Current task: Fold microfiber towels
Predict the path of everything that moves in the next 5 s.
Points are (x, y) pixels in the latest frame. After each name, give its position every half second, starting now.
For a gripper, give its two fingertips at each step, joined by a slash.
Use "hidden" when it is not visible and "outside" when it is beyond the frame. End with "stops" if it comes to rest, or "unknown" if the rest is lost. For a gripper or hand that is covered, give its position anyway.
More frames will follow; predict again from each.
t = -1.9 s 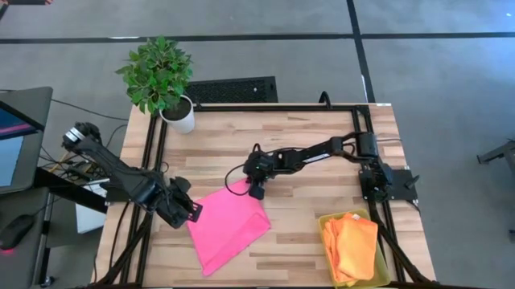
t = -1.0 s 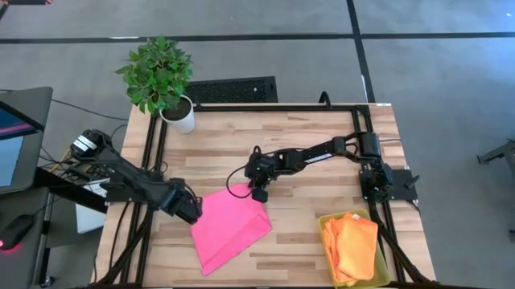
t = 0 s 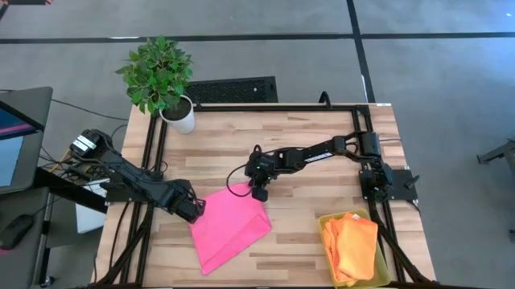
pink microfiber towel: (229, 226) (230, 223) (235, 187) (240, 150) (248, 155) (250, 189) stops
robot's left gripper: (188, 205)/(190, 205) (193, 201)/(193, 201) (196, 187)/(196, 187) (206, 142)/(206, 142) (209, 152)/(209, 152) (206, 196)/(206, 196) (207, 199)/(207, 199) (210, 190)/(210, 190) (212, 186)/(212, 186) (208, 180)/(212, 183) (204, 194)/(208, 199)
robot's right gripper: (249, 185)/(249, 185) (252, 183)/(252, 183) (258, 167)/(258, 167) (269, 130)/(269, 130) (284, 146)/(284, 146) (288, 191)/(288, 191) (287, 194)/(287, 193) (286, 184)/(286, 184) (286, 184)/(287, 183) (283, 185)/(283, 179) (288, 186)/(289, 176)

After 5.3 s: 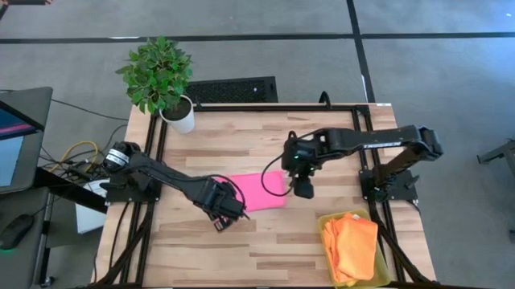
pink microfiber towel: (248, 193) (248, 193) (248, 193) (246, 193) (246, 193) (255, 192) (268, 190) (278, 191) (282, 190) (285, 190) (286, 190)
robot's left gripper: (213, 203)/(216, 209) (216, 213)/(218, 218) (217, 206)/(219, 212) (211, 206)/(213, 212) (211, 208)/(211, 208) (233, 197)/(233, 197) (256, 188)/(256, 188) (274, 191)/(274, 191) (284, 190)/(284, 190) (289, 188)/(289, 188) (291, 183)/(290, 189)
robot's right gripper: (290, 186)/(290, 176) (293, 183)/(293, 173) (292, 184)/(292, 174) (292, 184)/(292, 174) (292, 184)/(292, 174) (292, 182)/(292, 172) (297, 170)/(298, 161) (301, 167)/(302, 158) stops

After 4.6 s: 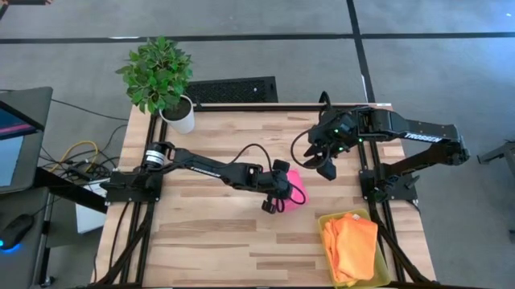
pink microfiber towel: (286, 190) (286, 189) (286, 189) (286, 189) (286, 189) (287, 189) (299, 196) (318, 208) (335, 221) (343, 234) (349, 243)
robot's left gripper: (290, 188)/(290, 188) (289, 181)/(288, 187) (266, 167)/(266, 174) (255, 157)/(257, 164) stops
robot's right gripper: (305, 165)/(305, 156) (305, 165)/(305, 156) (314, 191)/(310, 181) (305, 214)/(301, 204) (304, 206)/(300, 197) (305, 203)/(303, 198) (304, 194)/(304, 194) (323, 196)/(323, 196) (353, 231)/(353, 231) (360, 256)/(360, 256) (365, 264)/(364, 256)

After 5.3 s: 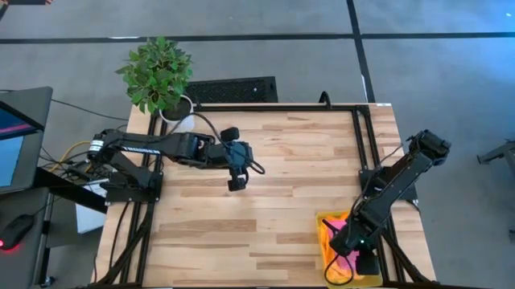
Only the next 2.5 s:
robot's left gripper: (251, 157)/(252, 164) (213, 149)/(213, 149) (196, 146)/(196, 146) (180, 142)/(180, 142) (187, 146)/(187, 146) (197, 154)/(197, 154)
robot's right gripper: (370, 269)/(369, 257) (356, 245)/(356, 243) (338, 175)/(337, 175) (356, 158)/(356, 157) (345, 166)/(345, 165) (332, 177)/(332, 176)

